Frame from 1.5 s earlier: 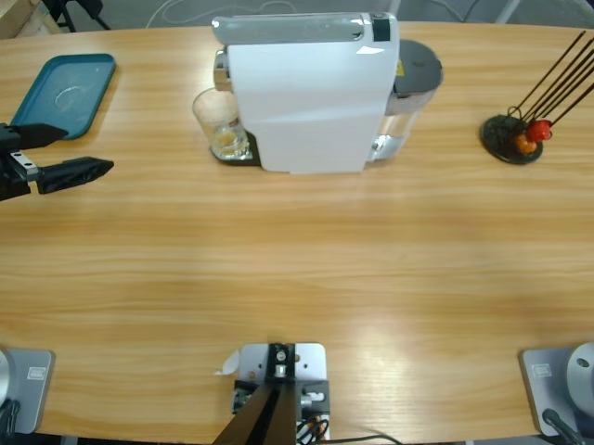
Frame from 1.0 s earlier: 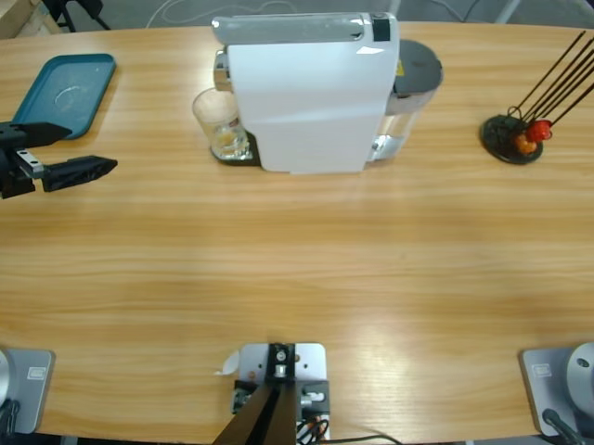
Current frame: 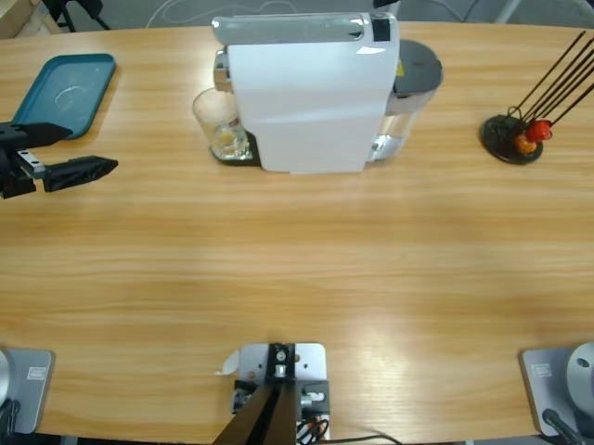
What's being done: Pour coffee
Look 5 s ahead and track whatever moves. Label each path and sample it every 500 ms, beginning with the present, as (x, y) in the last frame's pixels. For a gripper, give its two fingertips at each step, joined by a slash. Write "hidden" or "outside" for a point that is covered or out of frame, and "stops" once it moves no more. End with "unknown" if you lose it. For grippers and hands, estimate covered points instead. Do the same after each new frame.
robot's left gripper: (44, 122)/(85, 153) (45, 122)/(85, 153) (46, 122)/(87, 152) (46, 119)/(87, 150) (55, 122)/(96, 152) (70, 130)/(107, 163) (65, 126)/(100, 177) (69, 145)/(97, 204) (70, 147)/(97, 204) (58, 137)/(88, 190) (55, 135)/(87, 185)
robot's right gripper: outside outside (380, 9)/(380, 9) outside outside outside (500, 214)/(548, 156) (506, 220)/(551, 159) (507, 223)/(550, 163) (504, 224)/(547, 164) (502, 226)/(545, 166)

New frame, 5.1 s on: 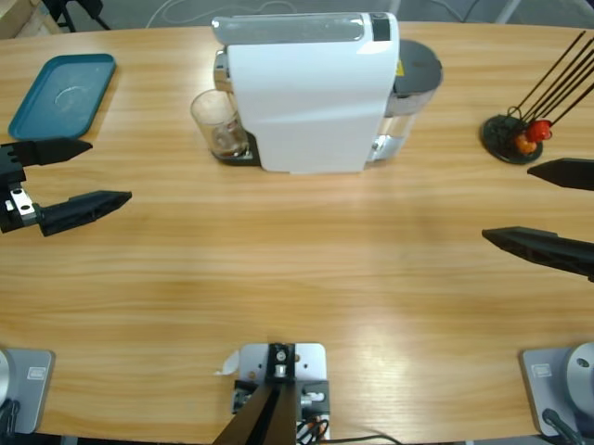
robot's left gripper: (55, 135)/(87, 185) (57, 137)/(88, 187) (56, 136)/(88, 186) (55, 134)/(87, 183) (55, 133)/(87, 182) (55, 132)/(87, 181) (55, 130)/(87, 179) (56, 127)/(88, 189) (119, 83)/(149, 130) (155, 73)/(177, 119) (179, 71)/(199, 113)
robot's right gripper: (501, 227)/(544, 168) (500, 226)/(543, 169) (499, 226)/(543, 169) (496, 228)/(540, 172) (495, 226)/(538, 170) (492, 227)/(535, 171) (489, 224)/(533, 169) (489, 224)/(533, 169) (473, 235)/(517, 182) (472, 236)/(516, 183) (463, 227)/(508, 174)

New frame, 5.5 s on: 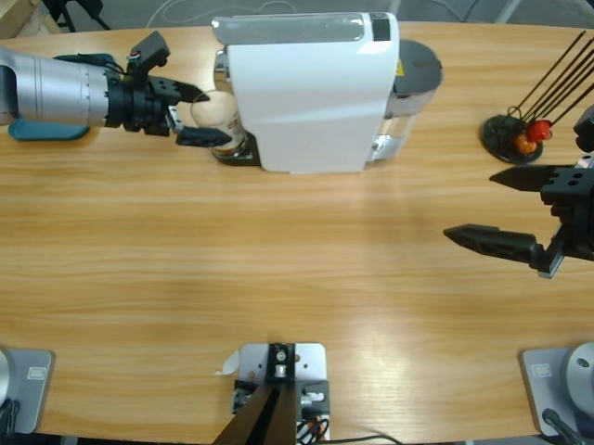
clear glass cup: (219, 124) (219, 124) (219, 124) (179, 114) (113, 98) (46, 82) (55, 79) stops
robot's left gripper: (192, 87)/(210, 127) (199, 84)/(217, 123) (211, 104)/(211, 104) (188, 104)/(188, 104) (13, 49)/(13, 49) (31, 69)/(31, 69) (38, 67)/(42, 68) (26, 63)/(70, 68) outside outside (11, 161)/(20, 217)
robot's right gripper: (460, 228)/(505, 176) (456, 230)/(500, 178) (456, 230)/(500, 178) (456, 230)/(500, 178) (456, 230)/(500, 178) (457, 233)/(500, 180) (455, 236)/(498, 184) (454, 239)/(497, 187) (455, 239)/(499, 187) (467, 222)/(515, 171) (463, 217)/(512, 168)

